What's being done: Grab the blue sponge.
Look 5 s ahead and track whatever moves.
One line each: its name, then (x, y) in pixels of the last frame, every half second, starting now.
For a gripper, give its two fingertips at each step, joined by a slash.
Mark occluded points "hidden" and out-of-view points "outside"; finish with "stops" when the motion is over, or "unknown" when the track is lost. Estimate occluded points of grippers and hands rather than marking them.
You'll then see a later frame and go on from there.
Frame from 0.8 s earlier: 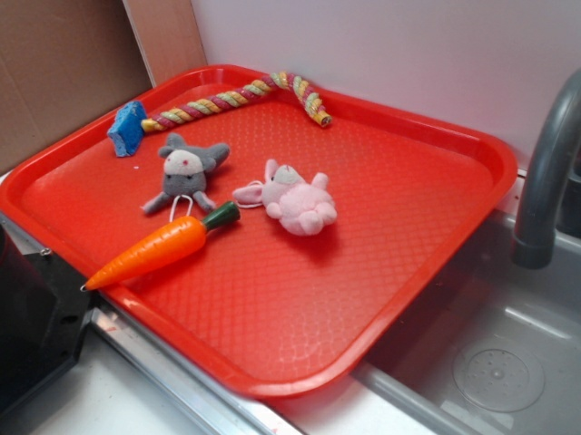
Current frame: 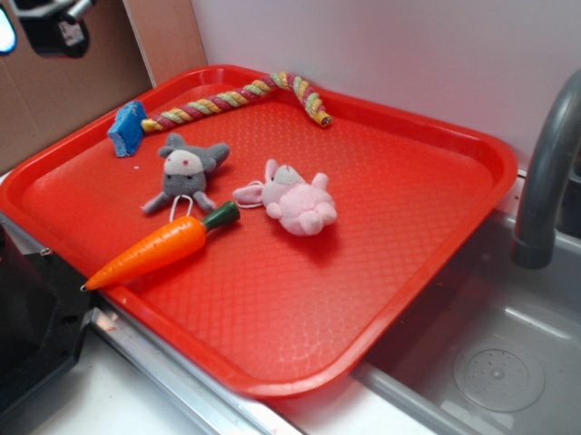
blue sponge: (127, 129) (127, 129) (128, 128) (130, 127) (132, 126) (132, 126) (130, 126) (128, 126) (118, 105) (94, 28) hidden
robot's right gripper: (14, 49)/(74, 49) (47, 93)/(105, 88) (84, 121)/(139, 121) (114, 146)/(169, 142) (126, 151)/(180, 143) (128, 144)/(179, 135) (129, 141)/(158, 134) (129, 140)/(156, 134) (115, 134)/(144, 135) (106, 33)/(137, 42) outside

